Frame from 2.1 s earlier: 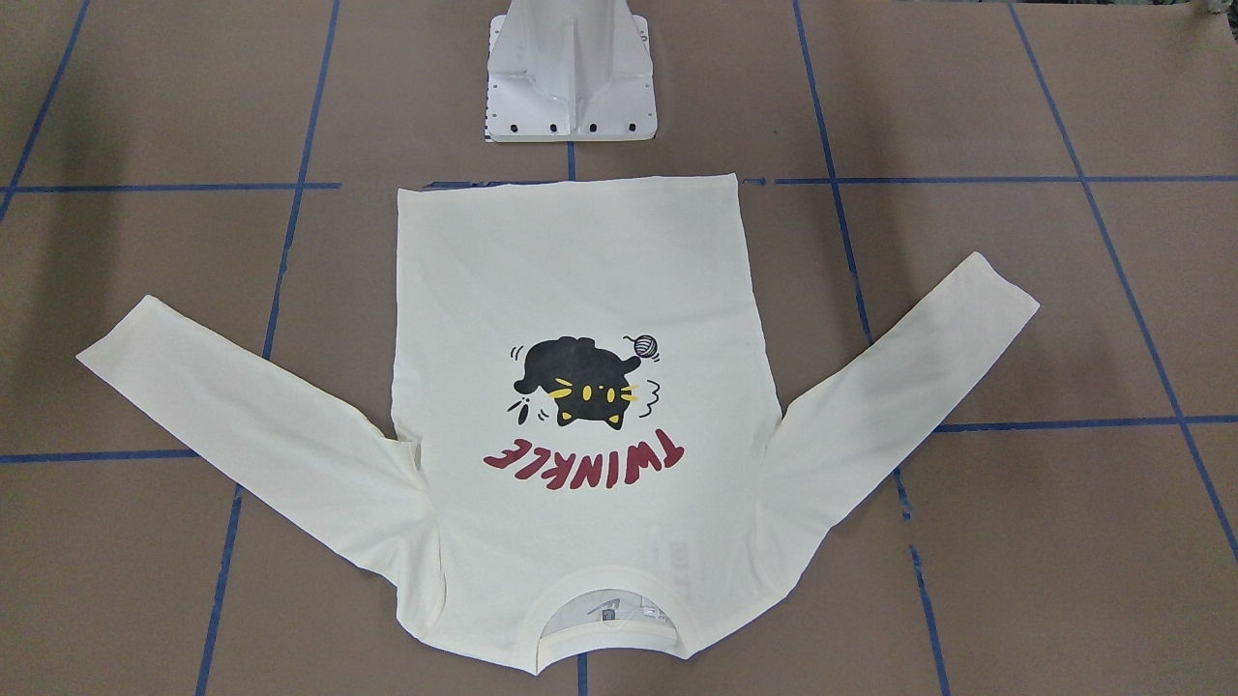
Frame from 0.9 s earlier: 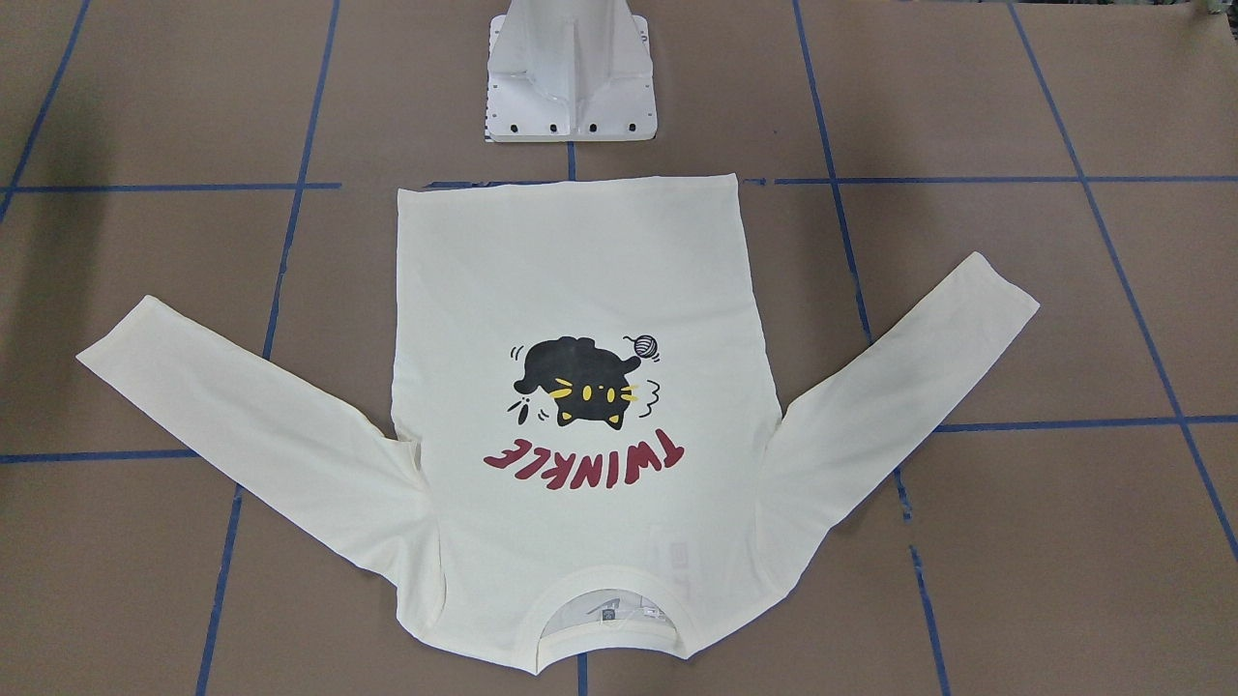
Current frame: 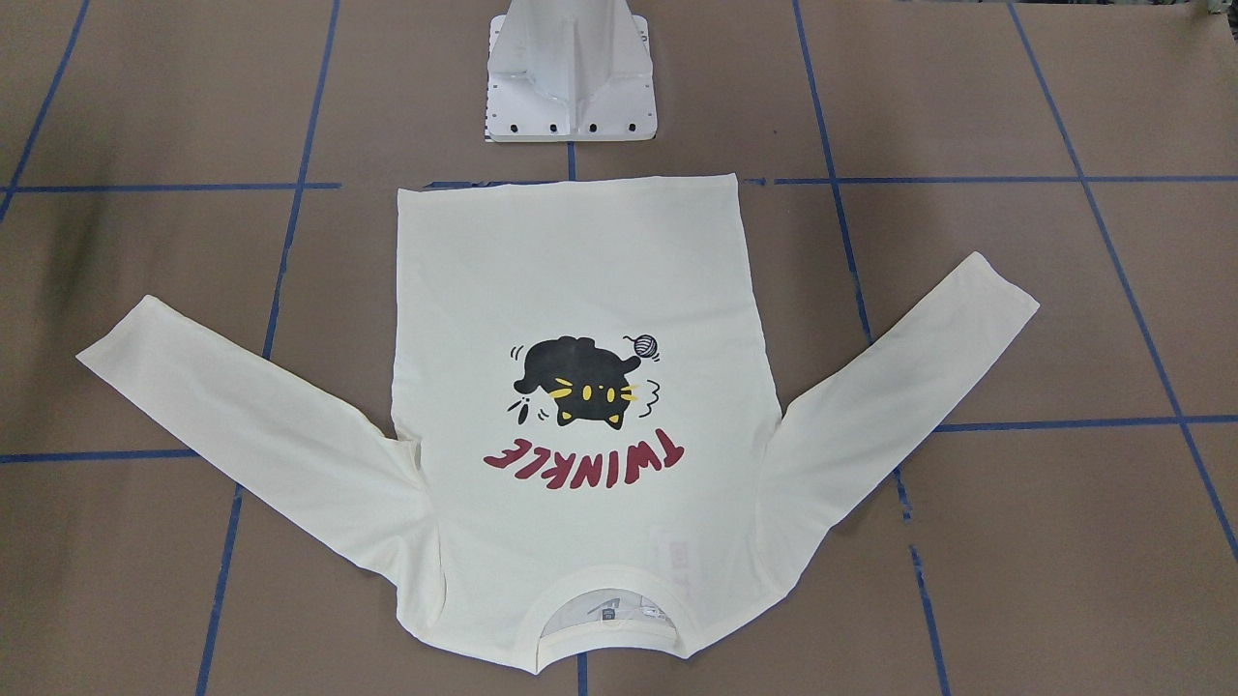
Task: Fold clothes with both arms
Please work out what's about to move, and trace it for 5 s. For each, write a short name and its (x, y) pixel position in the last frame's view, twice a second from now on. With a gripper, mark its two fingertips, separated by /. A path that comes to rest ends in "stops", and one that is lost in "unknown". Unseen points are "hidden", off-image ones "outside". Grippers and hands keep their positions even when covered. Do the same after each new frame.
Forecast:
robot's right gripper: outside (86, 350)/(29, 364) (106, 342)/(69, 351) (107, 347)/(70, 355) (109, 353)/(76, 360) (106, 354)/(78, 360) (104, 353)/(76, 359) (103, 357)/(78, 362) (95, 363)/(94, 364) (105, 353)/(104, 354) (162, 339)/(161, 339)

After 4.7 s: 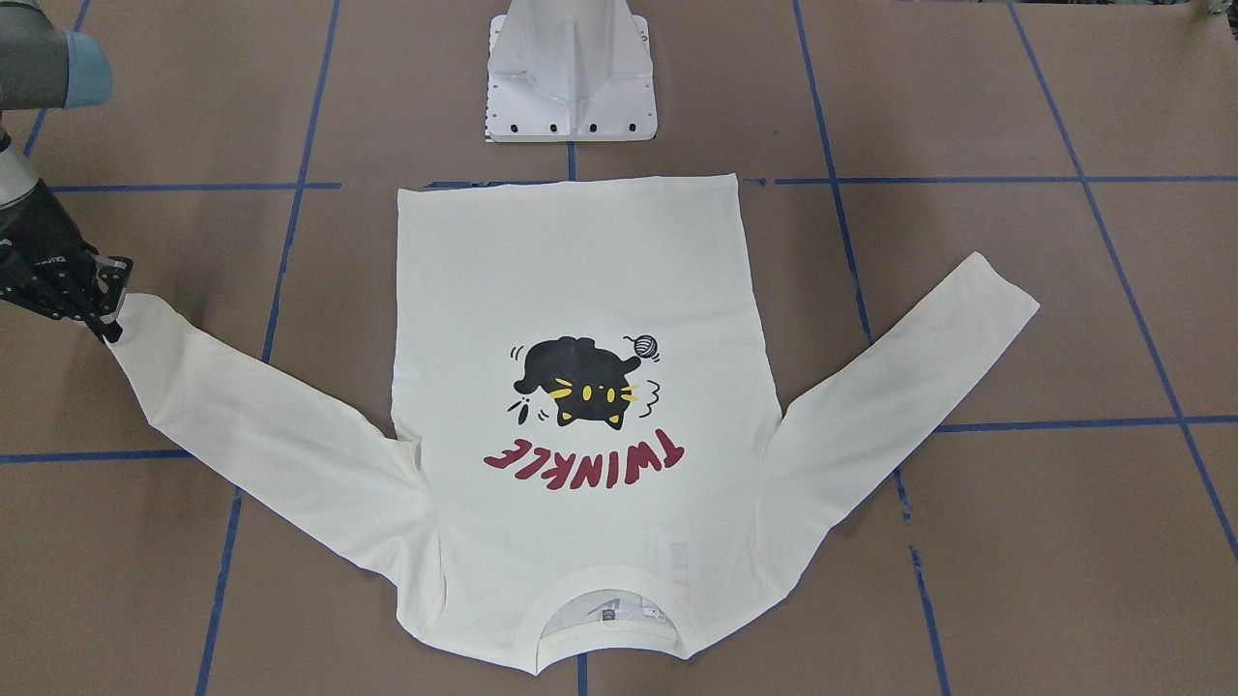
cream long-sleeve shirt with cat print: (582, 421) (591, 421) (604, 423) (616, 425) stops
robot's left gripper: outside outside outside outside outside outside outside outside/(1196, 234) (1140, 281)/(1063, 252) (1069, 268)/(1002, 242) (1038, 269)/(978, 246)
robot's right gripper: (119, 340)/(118, 340) (194, 345)/(193, 345) (336, 396)/(335, 396) (590, 473)/(589, 473) (703, 435)/(702, 435) (752, 418)/(721, 412) (781, 412)/(692, 397) (668, 431)/(564, 425) (390, 420)/(279, 438) (208, 339)/(100, 367) (183, 316)/(78, 345)

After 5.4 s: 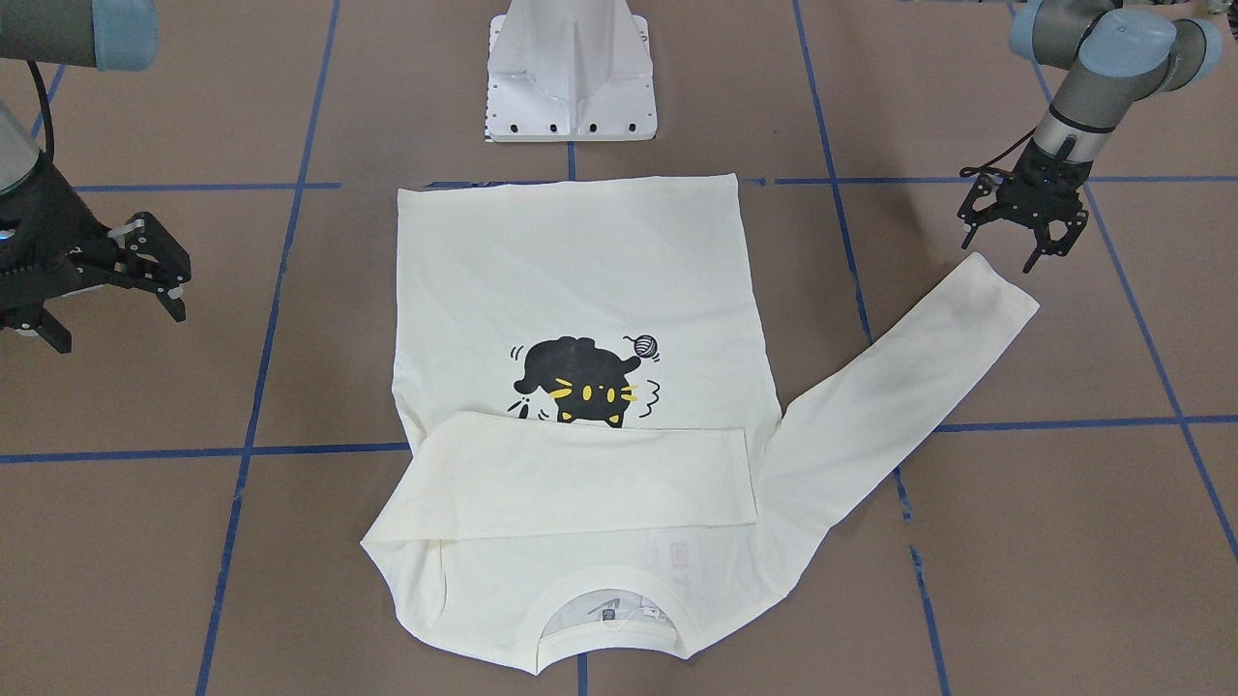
cream long-sleeve shirt with cat print: (623, 423) (623, 423) (623, 424) (623, 424) (623, 425) (619, 427) (610, 428) (600, 430) (591, 431) stops
robot's left gripper: (1023, 271)/(967, 249) (1018, 274)/(964, 253) (1008, 274)/(960, 253) (992, 273)/(965, 261) (995, 289)/(994, 289) (1015, 361)/(1013, 360) (926, 439)/(923, 439) (706, 497)/(703, 497) (536, 449)/(534, 449) (476, 426)/(474, 425) (454, 412)/(417, 400)

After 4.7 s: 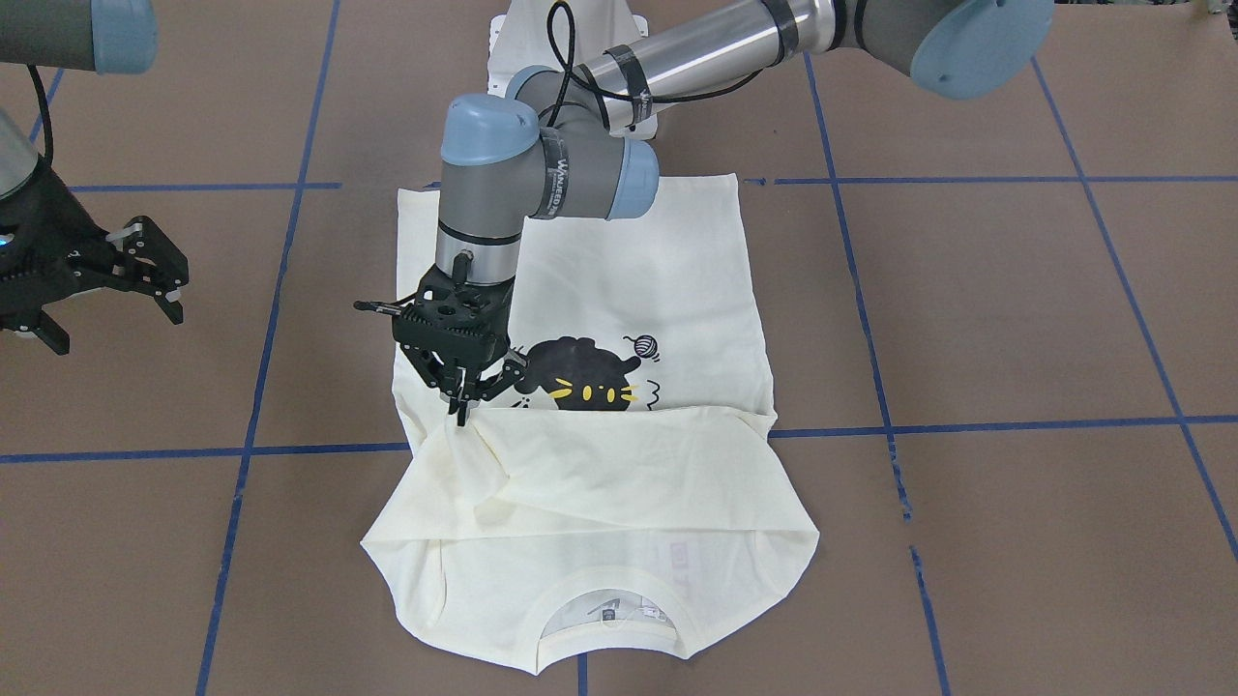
robot's left gripper: (462, 421)/(460, 420) (465, 403)/(405, 382) (609, 347)/(534, 318) (728, 256)/(659, 229) (754, 210)/(704, 198) (747, 190)/(717, 187) (748, 191)/(721, 190) (744, 188)/(719, 188) stops
robot's right gripper: (178, 319)/(73, 347) (187, 318)/(83, 346) (272, 301)/(184, 317) (372, 205)/(306, 211) (420, 158)/(365, 161) stops

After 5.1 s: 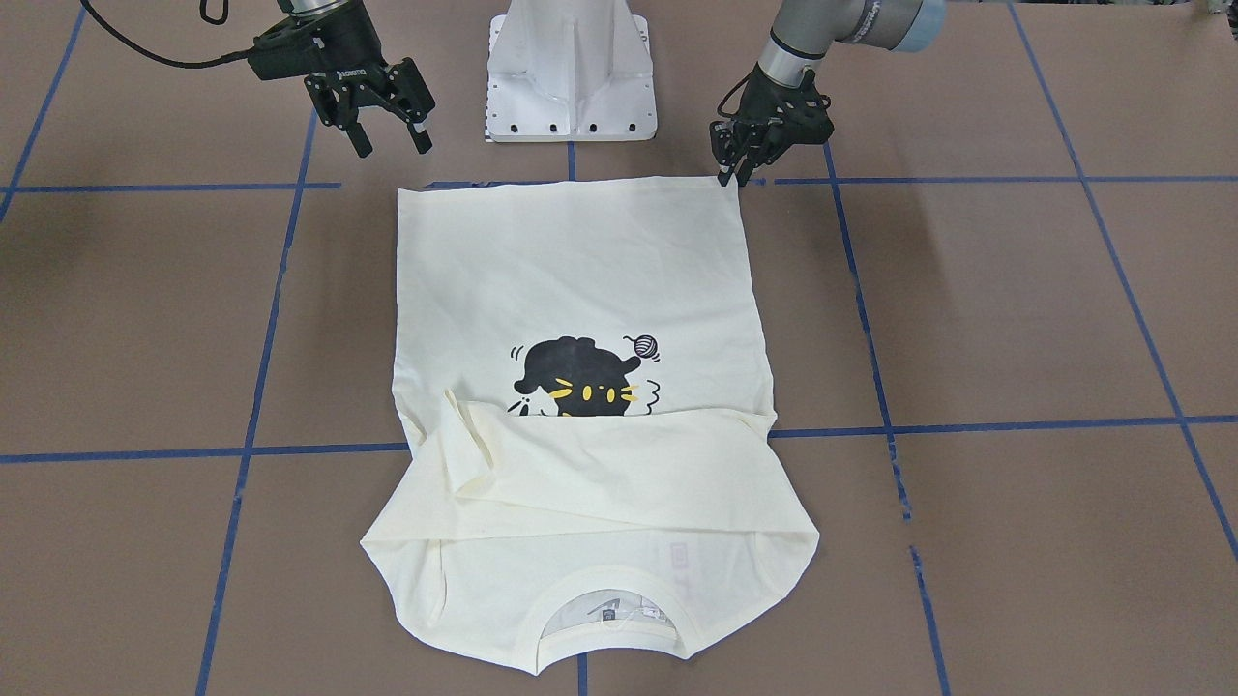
cream long-sleeve shirt with cat print: (586, 429) (586, 428) (586, 427) (586, 425) (586, 425) (586, 424) (586, 423) (586, 423) (585, 415) (583, 406) (580, 327)
robot's left gripper: (738, 185)/(722, 185) (731, 185)/(729, 185) (724, 180)/(723, 180) (718, 174)/(717, 174) (722, 179)/(721, 179) (722, 176)/(721, 176) (723, 176)/(722, 176) (723, 175)/(722, 174) (723, 173)/(722, 173) (728, 162)/(726, 162) (747, 38)/(746, 37)
robot's right gripper: (426, 155)/(371, 159) (426, 157)/(371, 160) (415, 170)/(368, 167) (397, 177)/(359, 171) (409, 193)/(379, 187) (418, 201)/(389, 196) (417, 200)/(390, 195) (418, 199)/(397, 196) (405, 199)/(404, 199) (402, 175)/(401, 175) (367, 62)/(366, 62)

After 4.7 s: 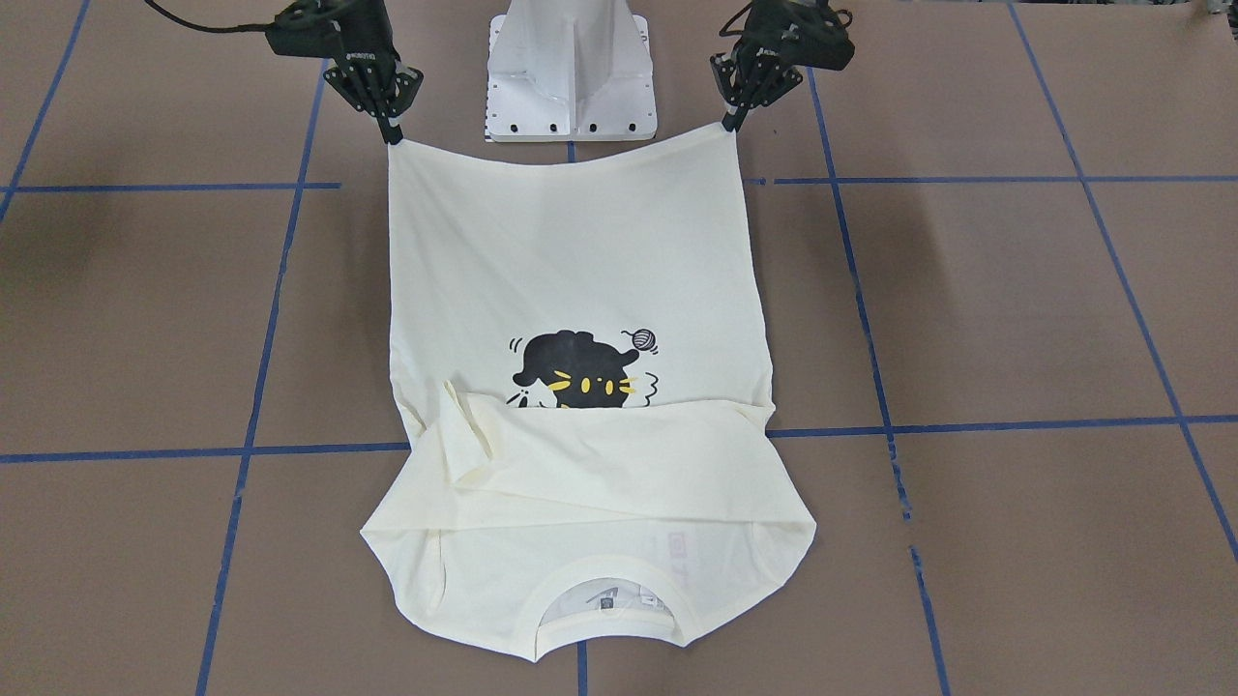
cream long-sleeve shirt with cat print: (582, 402) (579, 278) (582, 299) (585, 342) (588, 373) stops
robot's left gripper: (730, 125)/(729, 125) (756, 5)/(755, 5) (784, 67)/(783, 67) (822, 203)/(820, 203) (816, 322)/(814, 322) (808, 409)/(806, 409) (804, 426)/(802, 426) (833, 390)/(782, 385) (836, 297)/(773, 286) (792, 282)/(758, 279) (765, 269)/(734, 265)
robot's right gripper: (394, 135)/(393, 135) (353, 42)/(352, 41) (348, 82)/(347, 82) (326, 217)/(325, 216) (352, 378)/(351, 378) (386, 464)/(384, 464) (402, 467)/(396, 466) (411, 456)/(355, 448) (412, 443)/(332, 435) stops

